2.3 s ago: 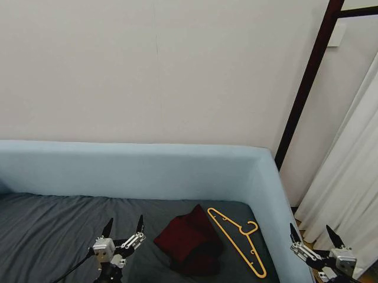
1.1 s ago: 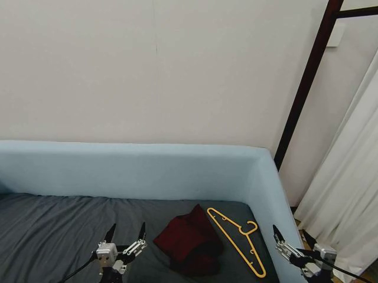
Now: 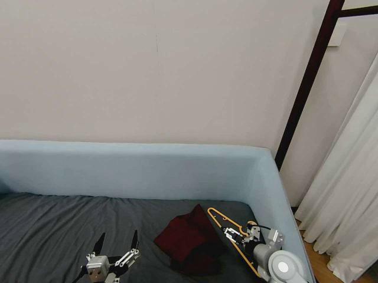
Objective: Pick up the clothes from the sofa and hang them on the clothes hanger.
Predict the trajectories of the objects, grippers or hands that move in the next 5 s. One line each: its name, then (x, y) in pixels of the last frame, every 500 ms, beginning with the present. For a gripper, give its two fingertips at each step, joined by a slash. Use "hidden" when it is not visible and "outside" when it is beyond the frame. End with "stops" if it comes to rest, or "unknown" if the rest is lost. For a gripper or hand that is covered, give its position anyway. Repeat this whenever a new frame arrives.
dark red shirt: (191, 241) (191, 241) (191, 241) (191, 241) (196, 232) (204, 219) (204, 222) (204, 224) (200, 226) (192, 226) (194, 228)
robot's left gripper: (105, 235)/(133, 231) (103, 237)/(132, 233) (98, 239)/(128, 234) (97, 240)/(127, 235) (96, 238)/(126, 234) (90, 237)/(120, 232) (92, 239)/(121, 233) (95, 239)/(124, 234) (92, 242)/(121, 236) (87, 243)/(116, 236) (93, 242)/(122, 236)
robot's right gripper: (237, 240)/(222, 229) (221, 249)/(208, 234) (216, 246)/(206, 232) (215, 241)/(211, 236) (211, 219)/(211, 219) (210, 154)/(210, 154) (227, 105)/(227, 105) (214, 187)/(214, 187) (176, 198)/(176, 198) (144, 212)/(143, 213) (161, 214)/(152, 219)

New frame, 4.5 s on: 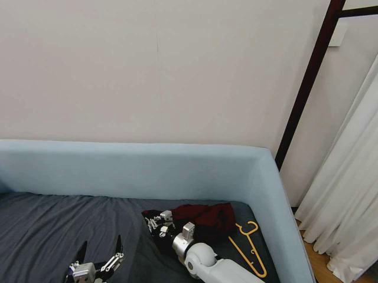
dark red shirt: (192, 226) (194, 228) (195, 229) (196, 229) (196, 229) (196, 229) (196, 229) (196, 229) (200, 226) (214, 199) (216, 201)
robot's left gripper: (87, 243)/(116, 236) (93, 242)/(122, 236) (98, 240)/(126, 235) (98, 240)/(126, 235) (97, 241)/(126, 236) (93, 242)/(122, 236) (88, 245)/(118, 239) (90, 245)/(119, 239) (93, 242)/(122, 236) (94, 237)/(123, 232) (93, 234)/(122, 230)
robot's right gripper: (144, 212)/(143, 213) (161, 214)/(152, 219) (186, 222)/(173, 230) (219, 235)/(201, 238) (234, 230)/(218, 223) (235, 235)/(223, 221) (232, 232)/(224, 223) (228, 225)/(226, 223) (228, 201)/(228, 201) (241, 145)/(241, 144) (231, 101)/(231, 101)

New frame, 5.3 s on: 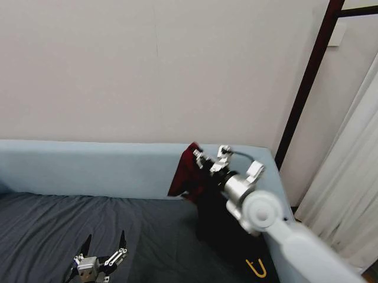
dark red shirt: (216, 207) (198, 242) (194, 246) (191, 248) (189, 249) stops
robot's left gripper: (92, 236)/(121, 232) (99, 259)/(126, 258) (106, 265)/(132, 266) (107, 269)/(133, 269) (110, 275)/(135, 272) (126, 271)/(147, 272) (136, 277)/(156, 278) (137, 280)/(157, 280) (139, 271)/(156, 271) (139, 269)/(145, 269) (132, 260)/(132, 260)
robot's right gripper: (190, 150)/(190, 150) (161, 216)/(161, 216) (127, 247)/(121, 250) (137, 235)/(120, 242) (156, 212)/(137, 217) (183, 201)/(165, 202) (195, 210)/(177, 211) (197, 214)/(179, 214) (201, 215)/(183, 216) (201, 215)/(183, 216) (205, 213)/(188, 212)

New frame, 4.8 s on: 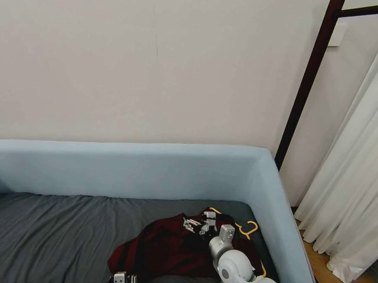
dark red shirt: (188, 249) (187, 249) (186, 249) (185, 250) (185, 251) (185, 251) (185, 251) (185, 251) (185, 251) (180, 224) (175, 198)
robot's left gripper: (136, 267)/(136, 267) (125, 250)/(125, 250) (122, 249)/(122, 249) (116, 254)/(116, 254) (120, 255)/(121, 255) (122, 258)/(123, 258) (126, 259)/(126, 259) (126, 258)/(126, 258) (125, 258)/(125, 258) (123, 235)/(123, 235) (118, 164)/(118, 164)
robot's right gripper: (202, 214)/(184, 214) (220, 210)/(203, 207) (237, 202)/(221, 197) (228, 211)/(213, 210) (205, 215)/(190, 220) (202, 211)/(188, 218) (206, 211)/(192, 220) (204, 216)/(194, 224) (202, 215)/(199, 217) (202, 200)/(202, 200) (222, 150)/(222, 150)

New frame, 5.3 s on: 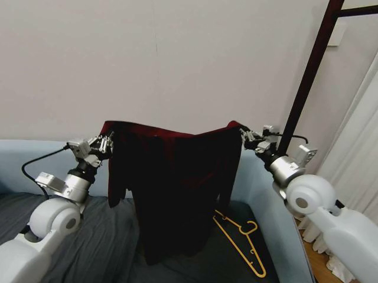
dark red shirt: (172, 182) (180, 222) (180, 242) (180, 244) stops
robot's left gripper: (114, 139)/(114, 139) (127, 186)/(127, 186) (128, 232)/(128, 232) (127, 232)/(127, 232) (125, 236)/(125, 236) (121, 240)/(121, 240) (119, 239)/(119, 239) stops
robot's right gripper: (231, 135)/(231, 135) (231, 186)/(231, 186) (213, 255)/(213, 255) (214, 258)/(214, 258) (204, 275)/(194, 280) (193, 266)/(174, 271) (188, 260)/(170, 263) (184, 259)/(166, 264) (195, 263)/(176, 267) (184, 261)/(167, 266) (192, 264)/(174, 269)

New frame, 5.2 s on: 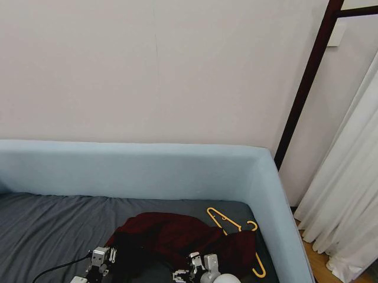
dark red shirt: (179, 245) (179, 245) (179, 245) (178, 235) (174, 194) (170, 169) (174, 207) (182, 242) (184, 249) stops
robot's left gripper: (117, 238)/(117, 238) (117, 238)/(117, 238) (117, 237)/(117, 237) (120, 220)/(120, 220) (118, 149)/(118, 149) (71, 20)/(72, 20) (122, 118)/(122, 118) (147, 193)/(147, 193) (159, 209)/(159, 209) (161, 205)/(161, 205) (156, 207)/(156, 207)
robot's right gripper: (190, 266)/(172, 270) (185, 266)/(174, 269) (181, 261)/(179, 261) (179, 239)/(179, 239) (208, 165)/(208, 165) (259, 89)/(259, 89) (251, 144)/(250, 144) (220, 211)/(220, 211) (215, 219)/(215, 219) (216, 217)/(211, 219) (245, 226)/(230, 226)

